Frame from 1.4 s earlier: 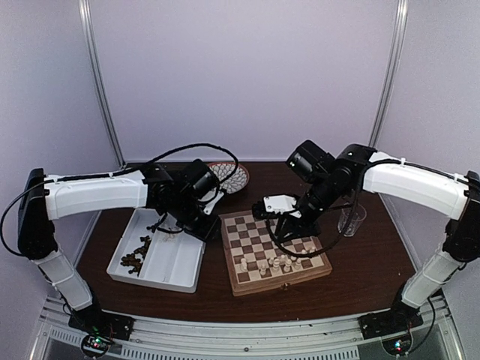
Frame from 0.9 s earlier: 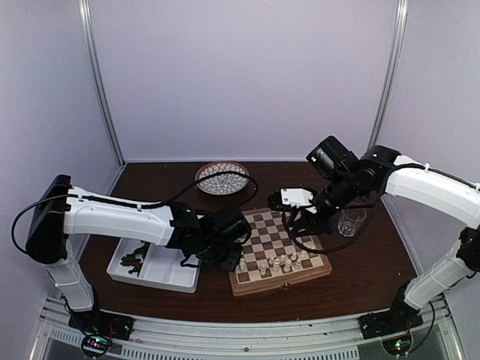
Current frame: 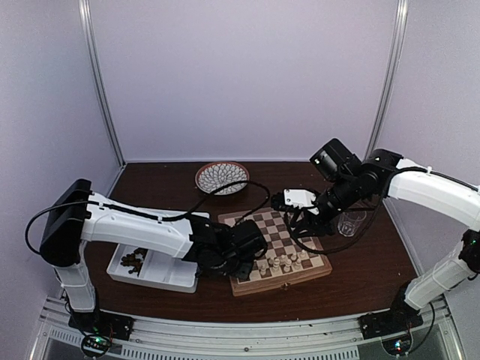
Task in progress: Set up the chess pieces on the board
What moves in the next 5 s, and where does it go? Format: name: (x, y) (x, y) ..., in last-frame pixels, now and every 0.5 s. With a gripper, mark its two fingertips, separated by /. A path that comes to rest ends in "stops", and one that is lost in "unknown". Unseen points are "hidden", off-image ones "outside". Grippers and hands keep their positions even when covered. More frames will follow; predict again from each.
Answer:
light wooden chess piece: hidden hidden hidden (245, 227) (266, 226) hidden hidden (257, 210) stops
robot's left gripper: (235, 262)/(247, 266) (234, 265)/(246, 269) (236, 262)/(238, 263) (240, 235)/(241, 236) (259, 233)/(261, 233) (263, 235)/(264, 235) (264, 234)/(265, 234) (240, 215)/(248, 213) (248, 210)/(255, 207) (255, 208)/(260, 205) (256, 207)/(259, 206)
robot's right gripper: (292, 236)/(291, 226) (292, 236)/(292, 226) (293, 234)/(293, 224) (278, 223)/(275, 209) (283, 241)/(274, 220) (279, 239)/(270, 220) (273, 231)/(270, 224) (267, 216)/(266, 210) (267, 216)/(267, 210) (262, 213)/(262, 207) (262, 215)/(262, 205)

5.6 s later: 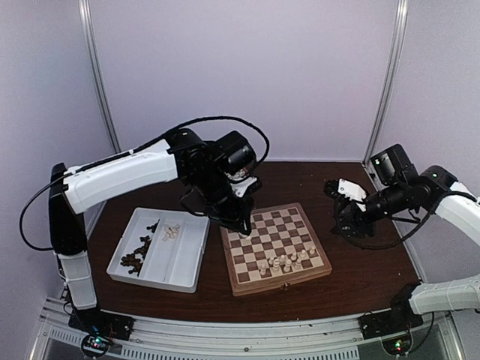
light wooden chess piece: (244, 233) (250, 261) (252, 268) (253, 272) stops
robot's left gripper: (245, 232)/(249, 233) (247, 259)/(251, 261) (251, 265)/(255, 267) (253, 269)/(257, 271) (253, 271)/(257, 273) (251, 271)/(258, 275) (204, 229)/(213, 233) (170, 230)/(176, 233) (166, 234)/(173, 238) (167, 235)/(172, 237) (165, 229)/(167, 230)

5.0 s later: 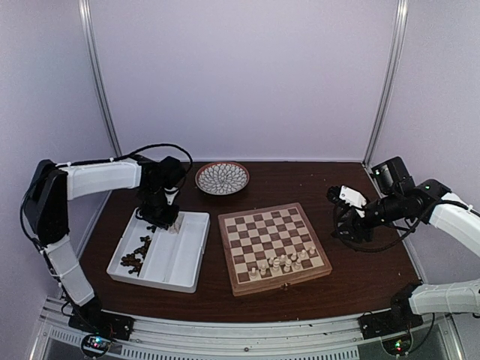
light wooden pawn: hidden hidden (229, 235) (250, 245) hidden hidden hidden (270, 221) (268, 222) (271, 220) (273, 219)
robot's left gripper: (164, 227)/(167, 228) (197, 224)/(200, 224) (226, 230)/(228, 228) (246, 256)/(248, 255) (254, 259)/(256, 258) (259, 260)/(261, 259) (256, 250)/(262, 248) (249, 226)/(259, 232) (260, 226)/(267, 229) (249, 221)/(257, 225) (263, 223)/(271, 225)
robot's right gripper: (332, 234)/(336, 220) (327, 231)/(330, 217) (322, 228)/(323, 214) (291, 235)/(284, 214) (274, 259)/(263, 238) (267, 261)/(258, 245) (266, 254)/(264, 249) (271, 227)/(270, 222) (269, 228)/(269, 224) (273, 224)/(272, 219) (274, 224)/(274, 220)

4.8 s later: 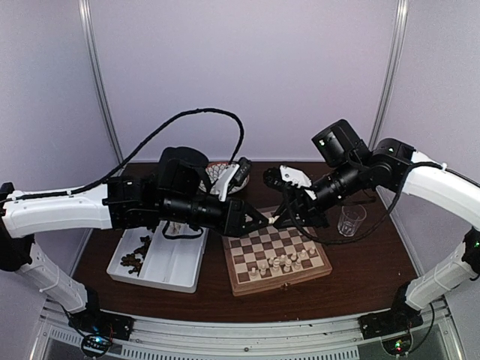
light wooden pawn: (273, 220) (274, 219) hidden hidden hidden hidden hidden hidden hidden hidden (240, 268)
robot's left gripper: (259, 221)/(267, 223) (263, 215)/(271, 217) (271, 221)/(275, 221) (266, 215)/(268, 216) (236, 244)/(239, 246) (234, 259)/(237, 261) (240, 265)/(243, 267) (240, 267)/(243, 269) (240, 266)/(243, 267) (237, 266)/(242, 269) (237, 259)/(246, 265)
robot's right gripper: (274, 225)/(274, 221) (274, 224)/(273, 220) (274, 225)/(273, 220) (284, 225)/(283, 209) (330, 239)/(332, 225) (331, 231)/(334, 216) stops

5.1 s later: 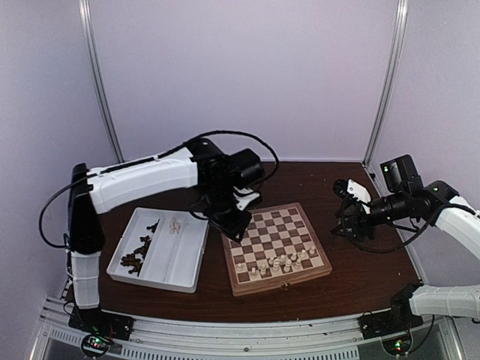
light wooden pawn: (173, 228) (173, 228) (173, 228) (173, 228) hidden hidden (219, 218) hidden hidden hidden hidden
robot's left gripper: (230, 236)/(239, 242) (168, 219)/(175, 220) (170, 223)/(175, 224) (171, 228)/(177, 228) (167, 227)/(171, 228) (188, 219)/(191, 219) (218, 211)/(221, 210) (227, 182)/(228, 179) (232, 180)/(233, 177) (230, 175)/(231, 171) (231, 176)/(233, 170)
robot's right gripper: (331, 232)/(335, 215) (332, 231)/(335, 215) (332, 231)/(336, 215) (332, 231)/(336, 215) (332, 231)/(336, 215) (324, 220)/(326, 205) (287, 211)/(289, 194) (240, 193)/(245, 176) (231, 183)/(239, 169) (231, 182)/(237, 172) (234, 178)/(236, 175)

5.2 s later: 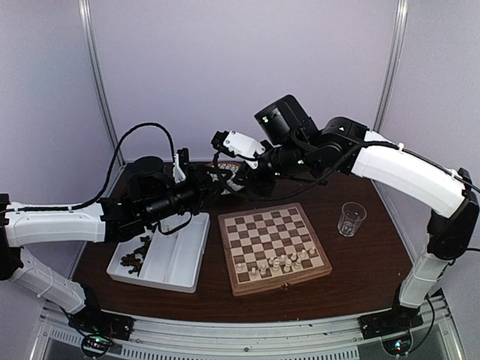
light wooden pawn: hidden (266, 220) (256, 244) (252, 257) (250, 263) stops
robot's left gripper: (226, 183)/(230, 173) (170, 197)/(183, 191) (155, 211)/(169, 206) (148, 217)/(162, 213) (146, 220)/(160, 216) (146, 220)/(160, 217) (146, 222)/(160, 218) (148, 225)/(163, 221) (152, 234)/(164, 234) (163, 227)/(171, 226) (164, 229)/(170, 228)
robot's right gripper: (236, 179)/(238, 176) (272, 222)/(271, 219) (259, 247)/(258, 245) (258, 261)/(256, 258) (258, 261)/(256, 259) (257, 263)/(256, 260) (257, 266)/(255, 261) (258, 259)/(254, 252) (301, 220)/(298, 211) (329, 236)/(330, 227) (327, 232)/(329, 223)

